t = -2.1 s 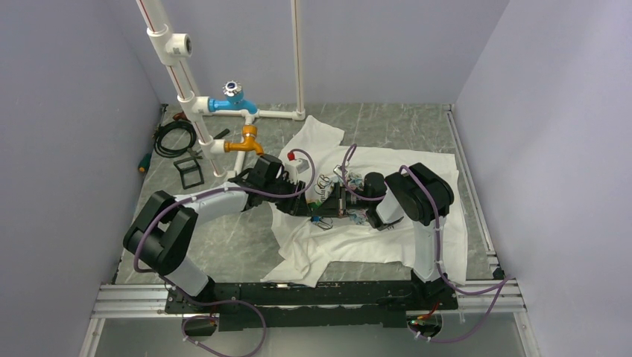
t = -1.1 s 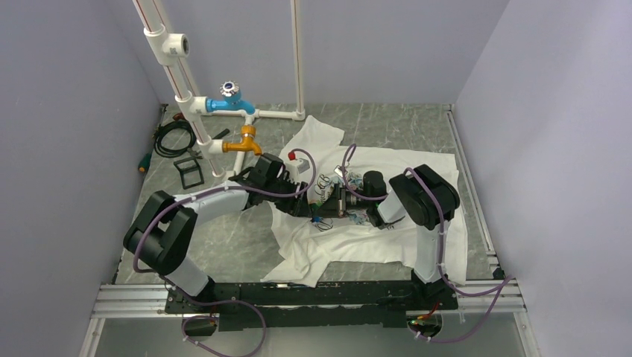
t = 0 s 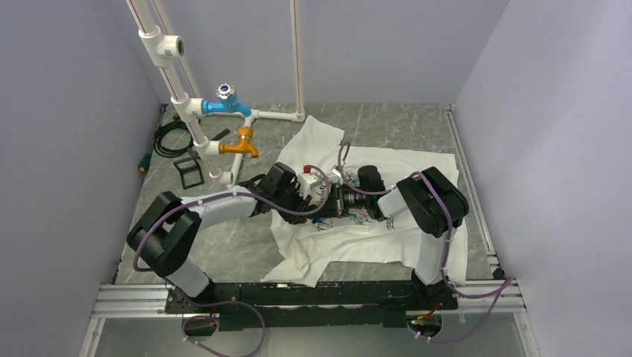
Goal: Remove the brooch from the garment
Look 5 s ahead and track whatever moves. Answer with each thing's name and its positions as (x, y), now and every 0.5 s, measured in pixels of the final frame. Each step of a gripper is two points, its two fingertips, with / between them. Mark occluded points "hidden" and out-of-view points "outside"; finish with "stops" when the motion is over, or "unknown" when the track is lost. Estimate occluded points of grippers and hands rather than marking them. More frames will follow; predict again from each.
rainbow flower brooch: (315, 211) (315, 211) (318, 213) (322, 212) (331, 202) (332, 173) (333, 161) (334, 161) (327, 168) stops
robot's left gripper: (303, 217)/(305, 220) (304, 217)/(304, 217) (304, 215)/(304, 215) (304, 212)/(304, 212) (298, 209)/(304, 217) (301, 177)/(313, 203) (302, 151)/(317, 176) (304, 172)/(314, 196) (313, 164)/(322, 189) (321, 165)/(329, 191) (323, 163)/(331, 188)
robot's right gripper: (314, 216)/(314, 216) (315, 216)/(315, 216) (318, 218)/(318, 218) (321, 220)/(321, 220) (332, 206)/(332, 206) (334, 176)/(334, 176) (335, 164)/(335, 164) (335, 165)/(335, 165) (330, 173)/(329, 173) stops

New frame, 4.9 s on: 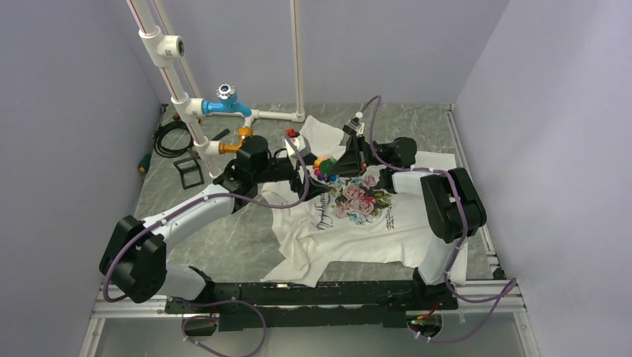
rainbow flower brooch: (325, 169) (325, 169) (326, 170) (326, 171) (329, 171) (334, 174) (344, 180) (354, 186) stops
robot's left gripper: (323, 163)/(331, 188) (325, 157)/(333, 178) (321, 157)/(330, 175) (318, 158)/(325, 171) (318, 164)/(323, 170) (320, 173)/(326, 177) (330, 167)/(338, 173) (337, 168)/(344, 171) (340, 178)/(346, 180) (339, 179)/(346, 184) (346, 184)/(351, 187)
robot's right gripper: (328, 173)/(328, 173) (326, 175)/(326, 175) (326, 175)/(326, 175) (327, 174)/(327, 174) (327, 174)/(327, 174) (335, 177)/(335, 177) (349, 178)/(349, 178) (356, 189)/(356, 189) stops

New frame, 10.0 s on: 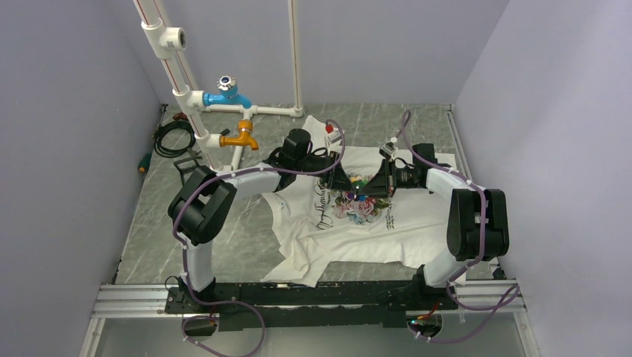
rainbow flower brooch: (357, 188) (357, 188) (357, 188) (355, 187) (354, 187) (354, 187) (353, 188) (352, 188) (346, 193) (340, 196) (336, 197)
robot's left gripper: (355, 189)/(356, 191) (354, 190)/(356, 191) (354, 189)/(356, 190) (353, 188)/(355, 189) (353, 188)/(354, 189) (353, 188)/(354, 188) (353, 188)/(354, 189) (353, 187)/(355, 189) (350, 180)/(352, 186) (343, 178)/(344, 188) (330, 175)/(332, 191)
robot's right gripper: (359, 192)/(358, 193) (356, 193)/(356, 193) (356, 192)/(356, 193) (356, 192)/(356, 193) (355, 191)/(355, 192) (354, 191)/(354, 192) (354, 191)/(354, 192) (352, 192)/(352, 193) (351, 193)/(351, 194) (348, 197)/(348, 197) (340, 199)/(340, 197)

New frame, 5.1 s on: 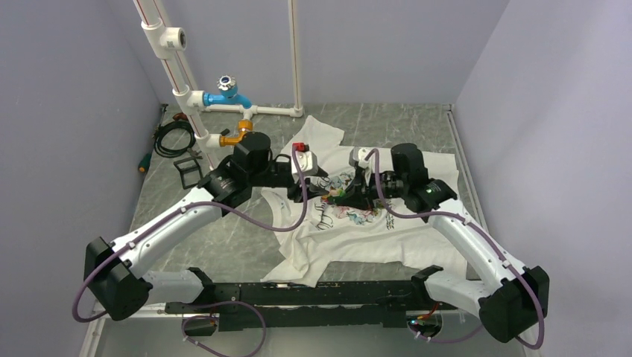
rainbow flower brooch: (336, 197) (324, 203) (313, 209) hidden hidden hidden (184, 187) (185, 182) (185, 177) (183, 170) (183, 169)
robot's left gripper: (328, 176)/(329, 192) (323, 196)/(323, 206) (312, 205)/(312, 205) (252, 211)/(252, 211) (189, 217)/(189, 217) (169, 195)/(169, 195) (179, 191)/(179, 191) (184, 188)/(184, 188) (188, 178)/(188, 178) (183, 167)/(183, 167) (185, 170)/(185, 170)
robot's right gripper: (337, 202)/(338, 199) (328, 208)/(328, 205) (326, 212)/(327, 200) (326, 219)/(331, 190) (324, 215)/(329, 187) (325, 213)/(331, 186) (327, 216)/(334, 189) (328, 217)/(336, 191) (330, 215)/(338, 190) (333, 214)/(341, 189) (337, 213)/(346, 189)

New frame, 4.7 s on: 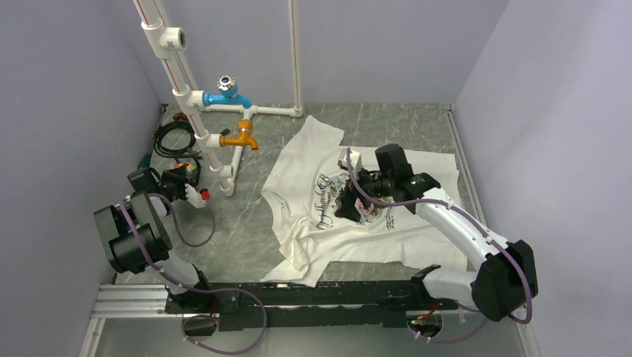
robot's left gripper: (185, 168)/(185, 168) (182, 167)/(182, 167) (184, 170)/(184, 179) (186, 170)/(186, 192) (186, 178)/(189, 206) (217, 205)/(220, 234) (257, 197)/(258, 223) (301, 179)/(302, 204) (281, 185)/(279, 207) (272, 179)/(269, 195) (261, 166)/(257, 184)
robot's right gripper: (335, 213)/(344, 189) (337, 213)/(346, 190) (336, 215)/(345, 192) (336, 215)/(345, 193) (338, 211)/(348, 190) (343, 203)/(354, 187) (352, 193)/(367, 182) (374, 187)/(392, 180) (399, 193)/(419, 187) (413, 201)/(433, 196) (417, 188)/(436, 183)

